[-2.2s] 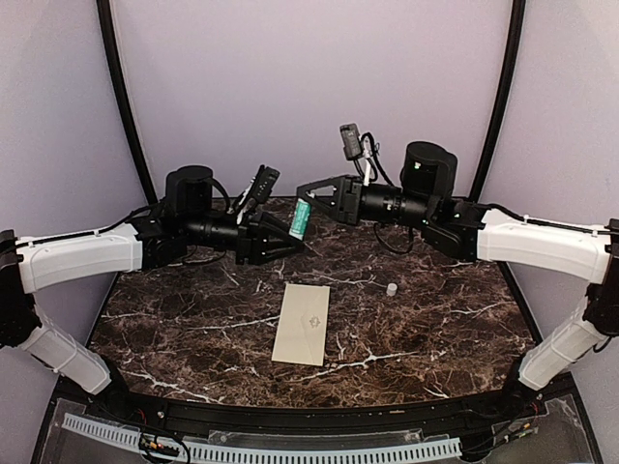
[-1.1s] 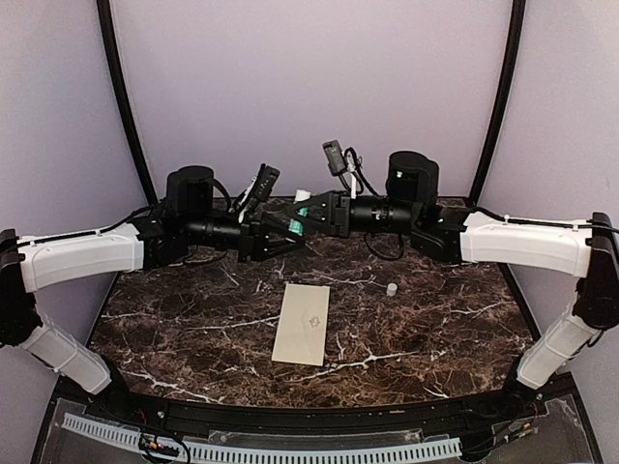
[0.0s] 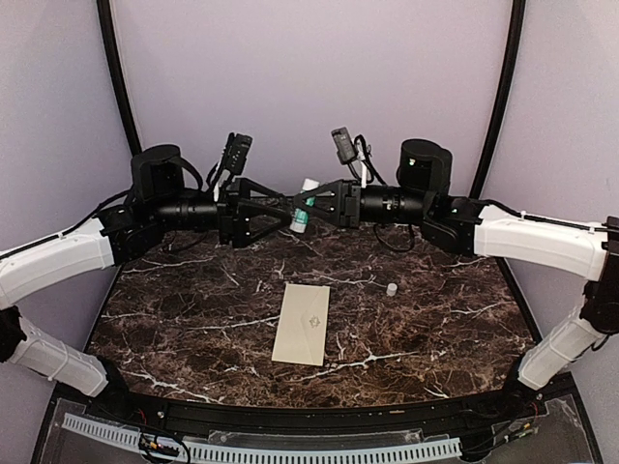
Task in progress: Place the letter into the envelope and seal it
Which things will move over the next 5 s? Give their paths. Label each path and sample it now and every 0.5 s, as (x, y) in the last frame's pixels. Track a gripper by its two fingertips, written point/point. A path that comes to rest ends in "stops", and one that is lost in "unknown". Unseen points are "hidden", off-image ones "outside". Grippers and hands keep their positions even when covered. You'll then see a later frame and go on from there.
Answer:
green and white glue stick: (304, 206) (297, 194) (289, 200) (286, 203) (290, 204) (295, 208) (301, 213) (325, 188) (305, 205) (296, 208) (292, 208)
robot's left gripper: (287, 201)/(290, 220) (288, 219)/(301, 232) (288, 221)/(299, 230) (289, 223)/(295, 228) (291, 225)/(297, 229) (303, 234)/(303, 238) (308, 237)/(303, 247) (289, 210)/(297, 226) (292, 218)/(302, 231) (295, 223)/(302, 231) (296, 224)/(300, 228)
robot's right gripper: (295, 201)/(297, 199) (288, 187)/(294, 188) (277, 196)/(283, 197) (278, 197)/(284, 198) (281, 198)/(287, 198) (285, 204)/(287, 203) (293, 209)/(293, 207) (318, 180)/(322, 180) (294, 201)/(299, 202) (284, 202)/(289, 202) (282, 203)/(287, 203)

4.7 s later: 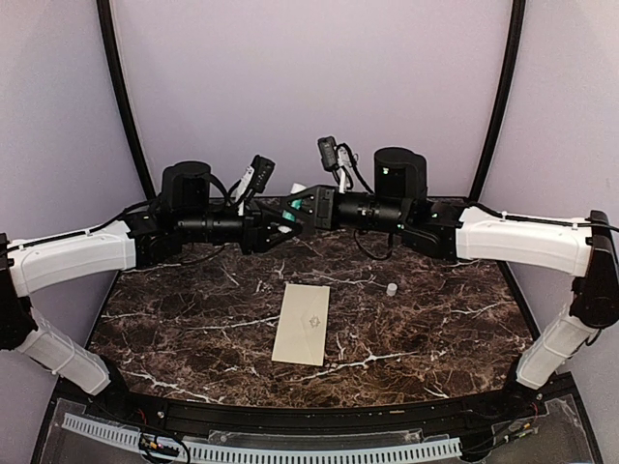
green and white glue stick: (292, 209) (291, 208) (289, 206) (278, 210) (267, 214) (264, 216) (264, 216) (264, 216) (264, 216) (269, 223) (285, 243)
small white cap: (392, 289) (392, 289) (392, 289) (392, 289) (392, 289) hidden hidden hidden hidden hidden (354, 239)
robot's left gripper: (295, 223)/(301, 230) (296, 224)/(300, 228) (294, 222)/(299, 226) (265, 210)/(270, 213) (267, 230)/(271, 233) (267, 231)/(271, 234) (267, 231)/(271, 234) (267, 231)/(271, 234) (268, 231)/(271, 234) (273, 239)/(277, 244) (288, 258)/(290, 265)
robot's right gripper: (282, 203)/(287, 203) (282, 203)/(287, 203) (289, 194)/(304, 193) (372, 213)/(392, 215) (381, 270)/(403, 269) (386, 288)/(405, 285) (388, 286)/(398, 284) (389, 288)/(398, 286) (388, 286)/(396, 285) (381, 248)/(388, 247) (356, 238)/(357, 237)

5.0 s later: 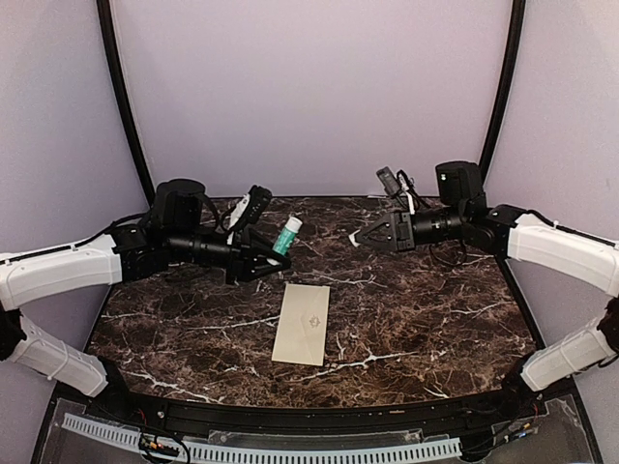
green and white glue stick: (284, 242) (294, 259) (295, 264) (296, 265) (296, 266) (296, 269) (297, 270) (298, 273) (298, 277) (297, 284) (297, 285)
small white cap: (355, 239) (336, 243) (327, 241) (321, 241) (319, 245) (315, 247) (313, 248) (312, 251) (312, 257) (310, 266) (308, 268)
robot's left gripper: (288, 257)/(290, 264) (296, 275)/(297, 282) (297, 280)/(298, 287) (298, 282)/(299, 288) (298, 283)/(299, 290) (298, 284)/(299, 291) (298, 285)/(299, 292) (299, 287)/(299, 294) (299, 293)/(300, 299) (298, 299)/(299, 304) (298, 300)/(299, 306)
robot's right gripper: (357, 238)/(359, 237) (338, 243)/(338, 242) (328, 241)/(327, 240) (323, 240)/(322, 239) (321, 245)/(320, 244) (318, 247)/(317, 247) (316, 249)/(316, 248) (315, 251)/(315, 250) (314, 257)/(315, 255) (312, 265)/(313, 264) (310, 268)/(311, 266)

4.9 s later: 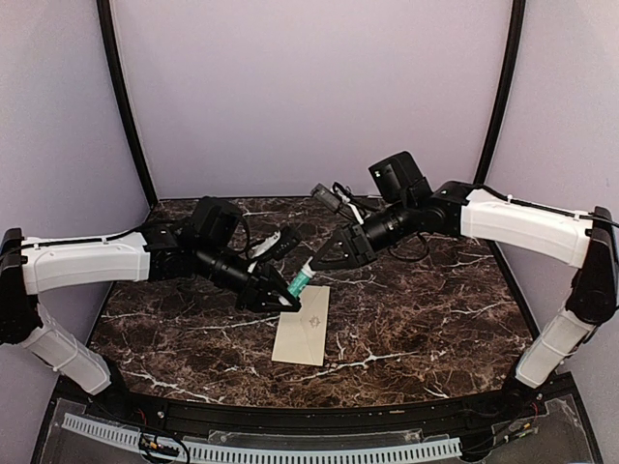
green and white glue stick: (297, 285) (295, 286) (291, 288) (286, 291) (281, 289) (280, 266) (279, 244) (281, 231) (309, 218) (335, 235) (342, 262)
small white cap: (309, 268) (305, 269) (301, 271) (295, 273) (291, 271) (289, 246) (286, 222) (287, 209) (314, 199) (337, 219) (342, 249)
robot's left gripper: (298, 300)/(299, 306) (296, 301)/(297, 305) (294, 302)/(295, 306) (288, 307)/(288, 311) (284, 306)/(285, 310) (285, 264)/(286, 270) (287, 250)/(288, 256) (287, 251)/(288, 256) (285, 245)/(288, 259) (205, 199)/(224, 201) (171, 196)/(195, 193)
robot's right gripper: (311, 268)/(312, 266) (307, 269)/(308, 267) (302, 271)/(303, 269) (296, 278)/(297, 276) (290, 279)/(291, 276) (295, 286)/(300, 279) (288, 245)/(299, 240) (270, 235)/(277, 231) (283, 226)/(288, 223) (334, 238)/(341, 235) (338, 262)/(345, 259)

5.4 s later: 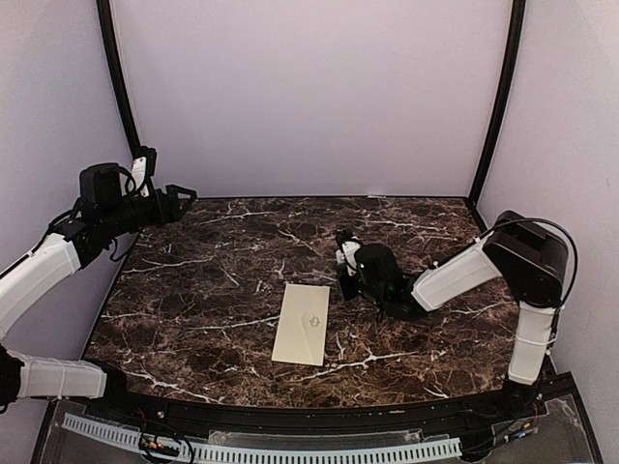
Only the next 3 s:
robot's left gripper: (172, 198)/(195, 195) (173, 200)/(196, 197) (176, 202)/(198, 199) (175, 203)/(198, 198) (174, 206)/(196, 199) (152, 226)/(176, 216) (128, 250)/(155, 241)
robot's right gripper: (339, 267)/(345, 264) (337, 272)/(343, 269) (333, 272)/(346, 266) (332, 276)/(352, 267) (337, 252)/(366, 241) (402, 212)/(435, 210) (466, 234)/(498, 238)

